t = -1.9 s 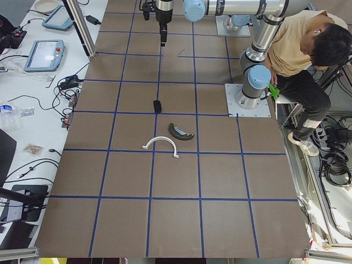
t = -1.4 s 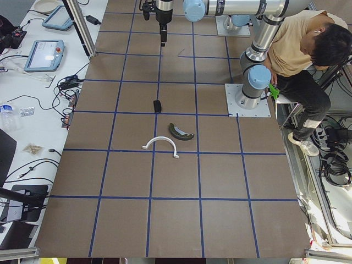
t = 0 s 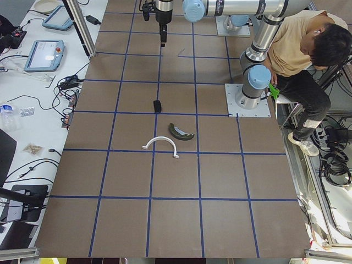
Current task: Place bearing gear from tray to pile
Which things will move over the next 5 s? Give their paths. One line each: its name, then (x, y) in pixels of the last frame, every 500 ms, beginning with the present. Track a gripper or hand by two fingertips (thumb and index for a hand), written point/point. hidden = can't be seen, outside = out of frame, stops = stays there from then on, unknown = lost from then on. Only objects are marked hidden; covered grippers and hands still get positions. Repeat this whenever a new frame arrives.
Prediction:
hand on the left: (276, 82)/(274, 86) (276, 82)/(274, 86) (276, 82)/(274, 86) (276, 82)/(274, 86) (276, 82)/(274, 86) (276, 82)/(274, 86) (279, 80)/(277, 84) (293, 73)/(292, 78) (292, 72)/(289, 77) (290, 74)/(288, 79) (288, 75)/(287, 80)
hand on the right: outside outside outside outside outside outside (307, 72)/(308, 76) (299, 72)/(297, 76) (297, 73)/(294, 77) (302, 74)/(302, 78) (309, 74)/(311, 79)

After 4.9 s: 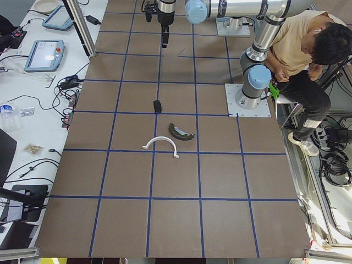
hand on the left: (288, 75)/(287, 80) (285, 75)/(284, 80) (282, 75)/(281, 80) stops
hand on the right: (309, 74)/(311, 79) (310, 71)/(313, 75) (311, 68)/(314, 72) (307, 71)/(309, 76) (302, 75)/(304, 80) (301, 75)/(302, 80) (301, 74)/(303, 79) (306, 71)/(308, 75) (310, 67)/(313, 70) stops
robot's left gripper: (164, 48)/(163, 37) (164, 48)/(163, 37) (164, 48)/(163, 37) (164, 48)/(163, 37) (164, 48)/(163, 37) (164, 48)/(163, 37) (164, 48)/(163, 37) (162, 54)/(162, 42) (161, 66)/(161, 56) (164, 67)/(164, 57) (166, 70)/(166, 60)
robot's right gripper: outside outside (145, 3)/(146, 1) (150, 27)/(151, 25) (160, 45)/(161, 44) (166, 57)/(167, 56) (166, 60)/(167, 56) (156, 47)/(160, 39) (152, 15)/(154, 8) outside outside

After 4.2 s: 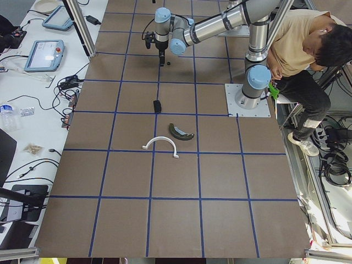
small black bearing gear: (168, 63) (168, 63) (168, 63) (168, 63) (165, 64) (163, 66) (165, 82) (167, 97) (168, 109) (170, 113) (170, 113)
hand on the right: (311, 67)/(315, 70) (311, 67)/(314, 71) (310, 67)/(313, 71) (310, 68)/(313, 72) (310, 68)/(313, 72) (310, 68)/(313, 72) (311, 68)/(314, 72) (311, 68)/(314, 72) (312, 68)/(314, 72) (311, 69)/(314, 73) (302, 74)/(303, 79)
robot's left gripper: (162, 67)/(161, 56) (165, 69)/(165, 59) (167, 70)/(166, 61) (167, 70)/(167, 63) (165, 67)/(165, 65) (157, 70)/(157, 68) (153, 84)/(153, 82) (159, 100)/(160, 98) (166, 112)/(167, 109) (167, 115)/(168, 106) (163, 104)/(164, 92)
robot's right gripper: (154, 2)/outside outside outside outside outside outside outside outside outside outside outside

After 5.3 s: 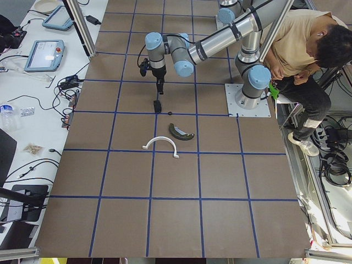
small black bearing gear: hidden hidden hidden (172, 50) (173, 59) (174, 67) (174, 67) (174, 67) (174, 67) (173, 67) (170, 67)
hand on the left: (284, 73)/(282, 78) (282, 75)/(280, 80) (280, 77)/(278, 82) (278, 79)/(276, 84) stops
hand on the right: (296, 78)/(295, 83) (298, 79)/(298, 84) (300, 80)/(302, 84) (302, 81)/(305, 85) (308, 73)/(311, 76) (314, 65)/(316, 69) stops
robot's left gripper: (161, 88)/(162, 77) (162, 55)/(161, 45) (168, 40)/(168, 29) (170, 36)/(170, 25) (166, 36)/(167, 25) (166, 38)/(167, 27) (165, 50)/(166, 39) (167, 68)/(167, 58) (172, 71)/(172, 61) (174, 72)/(173, 63) (174, 70)/(174, 67)
robot's right gripper: outside (165, 13)/(165, 12) (169, 30)/(170, 30) (173, 51)/(174, 50) (177, 63)/(178, 62) (172, 62)/(177, 59) (161, 45)/(166, 40) (162, 19)/(166, 13) outside outside outside

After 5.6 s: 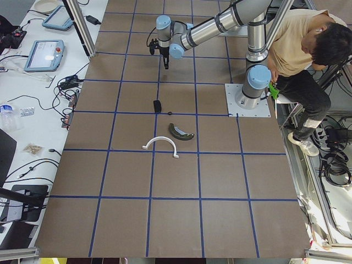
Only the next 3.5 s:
small black bearing gear: (167, 67) (166, 87) (166, 106) (167, 116) (169, 117) stops
robot's left gripper: (167, 69)/(167, 67) (162, 91)/(162, 88) (165, 113)/(165, 109) (167, 118)/(168, 115) (169, 120)/(170, 111) (162, 103)/(164, 90) (160, 59)/(161, 48) (164, 39)/(166, 28)

